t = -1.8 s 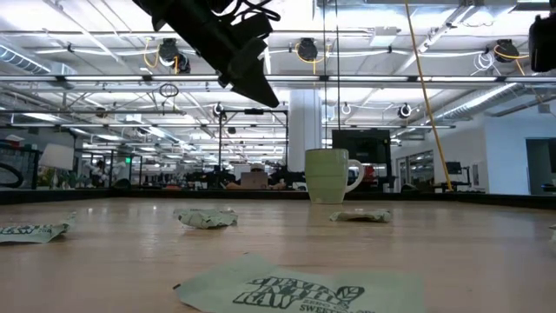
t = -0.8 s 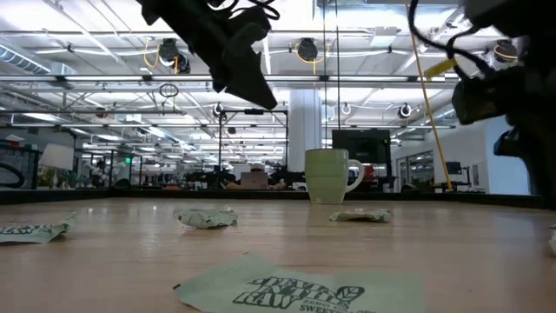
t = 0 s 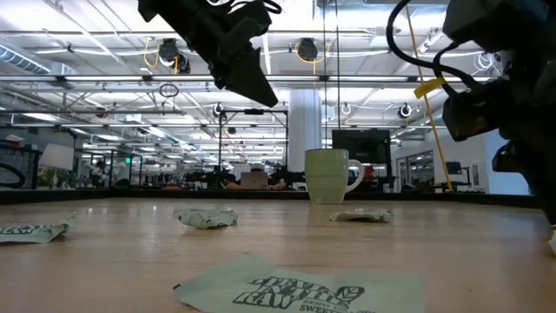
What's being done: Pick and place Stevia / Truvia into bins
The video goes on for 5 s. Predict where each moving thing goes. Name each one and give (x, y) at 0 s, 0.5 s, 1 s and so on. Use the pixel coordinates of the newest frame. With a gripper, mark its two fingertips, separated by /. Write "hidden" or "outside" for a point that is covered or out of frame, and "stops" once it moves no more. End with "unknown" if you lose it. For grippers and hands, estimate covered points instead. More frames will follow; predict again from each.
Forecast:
green sweetener packet: (553, 227) hidden hidden (545, 154) hidden hidden hidden hidden hidden hidden hidden
robot's left gripper: (274, 104)/(276, 103) (274, 104)/(276, 103) (274, 104)/(276, 103) (274, 104)/(276, 103) (270, 109)/(272, 108) (268, 112)/(270, 111) (268, 112)/(270, 111) (224, 150)/(222, 149) (188, 187)/(185, 187) (186, 191)/(182, 191) (194, 215)/(184, 222)
robot's right gripper: outside outside outside outside outside outside outside (463, 78)/(457, 83) (401, 68)/(400, 67) (388, 78)/(388, 76) (375, 80)/(374, 80)

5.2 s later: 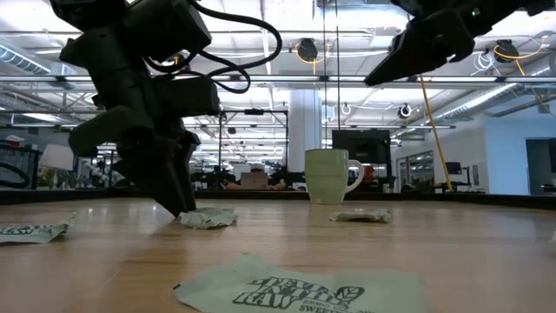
green sweetener packet: (207, 213) (214, 213) (245, 166) (276, 119) (301, 81) (303, 86) (303, 96) hidden hidden hidden hidden
robot's left gripper: (195, 215)/(187, 220) (198, 215)/(198, 215) (226, 170)/(226, 170) (267, 115)/(267, 114) (289, 84)/(289, 83) (292, 84)/(292, 83) (293, 87)/(294, 81) (283, 108)/(284, 102) (279, 117)/(281, 112) stops
robot's right gripper: (368, 89)/(367, 89) (348, 113)/(345, 112) (316, 96)/(312, 94) (306, 111)/(297, 104) (305, 98)/(293, 92) (297, 95)/(295, 93) (300, 109)/(300, 109) (348, 97)/(347, 97) outside outside outside

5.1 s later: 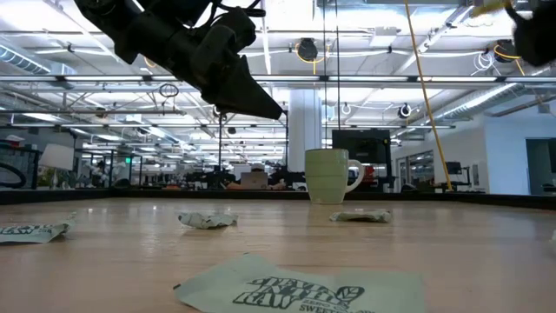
robot's left gripper: (281, 115)/(281, 113) (280, 118)/(281, 116) (280, 119)/(281, 116) (278, 121)/(280, 118) (277, 124)/(278, 121) stops
robot's right gripper: outside (439, 47)/(432, 60) (382, 169)/(373, 171) (378, 232)/(371, 229) (372, 201)/(371, 201) outside outside outside (525, 10)/(513, 30) (436, 166)/(425, 167) (335, 127)/(331, 125)

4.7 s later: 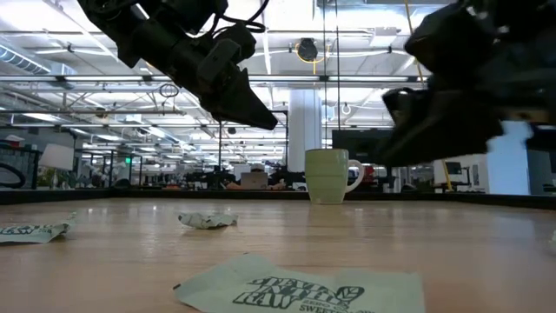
robot's left gripper: (275, 126)/(276, 124) (275, 126)/(276, 124) (275, 126)/(276, 124) (275, 126)/(276, 124) (275, 126)/(276, 124) (275, 126)/(276, 124) (275, 127)/(276, 125) (279, 121)/(280, 118) (282, 115)/(285, 110) (143, 154)/(129, 142) (100, 181)/(78, 177)
robot's right gripper: (383, 176)/(375, 173) (326, 130)/(324, 129) (327, 141)/(325, 140) (333, 144)/(327, 142) (344, 137)/(329, 138) (345, 139)/(330, 140) (346, 140)/(331, 141) (355, 139)/(336, 143) stops

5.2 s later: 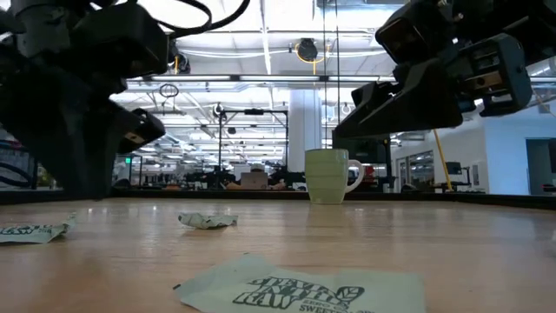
green Stevia packet: (33, 231) (33, 231) (32, 233) (65, 218) (210, 138) (298, 94) (305, 93) (314, 81) (322, 77) (344, 69) (361, 63)
robot's left gripper: (103, 198)/(83, 194) (105, 200)/(84, 196) (85, 220)/(59, 218) (75, 229)/(64, 228) (239, 132)/(239, 132) (293, 80)/(293, 80) (290, 87)/(290, 87) (303, 74)/(303, 74) (302, 75)/(303, 74) (301, 75)/(304, 74) (299, 81)/(301, 81)
robot's right gripper: (357, 143)/(337, 145) (358, 146)/(339, 148) (359, 149)/(340, 151) (359, 149)/(340, 151) (316, 104)/(315, 116) (309, 110)/(313, 126) (307, 103)/(310, 120) (306, 94)/(307, 110) (307, 106)/(307, 107) (317, 120)/(317, 120) (378, 83)/(378, 83)

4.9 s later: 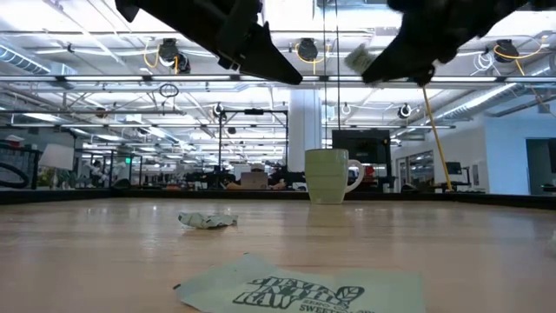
pale sweetener packet: (553, 243) (553, 243) (553, 243) (553, 243) (553, 243) (553, 243) (553, 243) hidden hidden hidden (541, 239)
robot's left gripper: (299, 80)/(301, 80) (297, 87)/(300, 86) (296, 90)/(299, 90) (296, 91)/(299, 91) (296, 91)/(299, 92) (295, 92)/(298, 93) (292, 98)/(295, 98) stops
robot's right gripper: (364, 89)/(364, 90) outside outside outside outside outside (540, 221)/(526, 226) outside outside/(548, 262) outside outside/(534, 226)

